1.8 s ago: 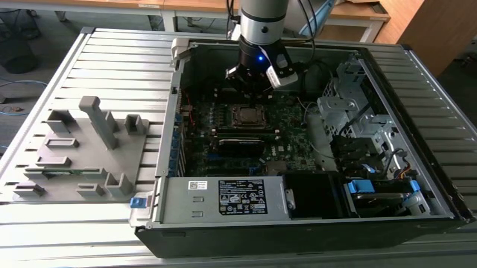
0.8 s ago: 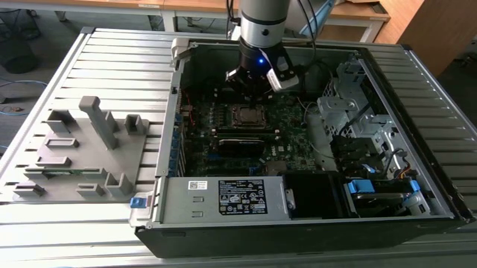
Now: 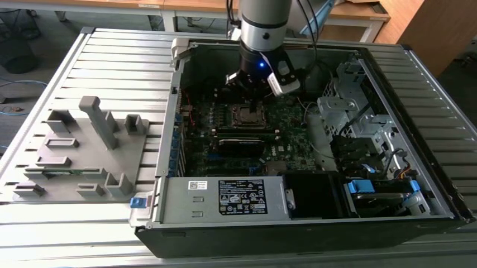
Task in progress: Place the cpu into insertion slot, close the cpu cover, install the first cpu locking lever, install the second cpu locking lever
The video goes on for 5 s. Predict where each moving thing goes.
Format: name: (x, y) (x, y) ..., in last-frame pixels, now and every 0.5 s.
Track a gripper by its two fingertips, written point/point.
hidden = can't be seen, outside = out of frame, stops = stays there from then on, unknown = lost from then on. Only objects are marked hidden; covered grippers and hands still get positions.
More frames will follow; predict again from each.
gripper: (255, 109)/(255, 109) (256, 111)/(256, 111) (256, 112)/(256, 112) (256, 112)/(255, 112) (256, 114)/(255, 114) (255, 116)/(255, 116) (253, 117)/(253, 117) (250, 117)/(250, 117) (248, 118)/(247, 118) stops

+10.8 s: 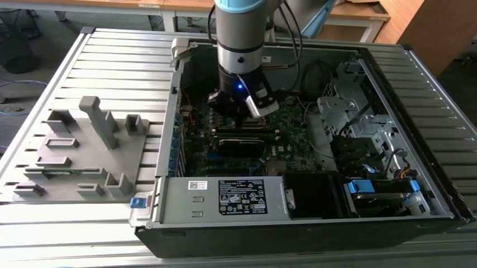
gripper: (243, 126)/(242, 126) (242, 126)/(241, 126) (241, 126)/(241, 126) (240, 126)/(240, 126) (239, 125)/(239, 125) (238, 124)/(238, 124) (237, 124)/(237, 124) (236, 125)/(235, 125) (235, 125)/(235, 125) (235, 123)/(235, 123) (235, 120)/(235, 120)

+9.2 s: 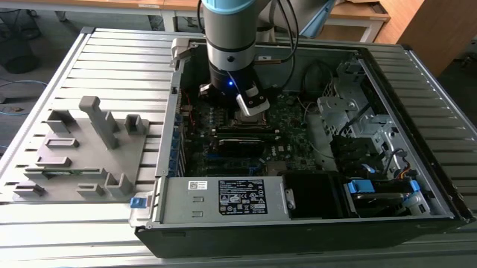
gripper: (236, 116)/(235, 116) (236, 116)/(235, 116) (236, 115)/(236, 115) (237, 116)/(236, 116) (238, 116)/(238, 116) (242, 115)/(241, 115) (246, 115)/(246, 115) stops

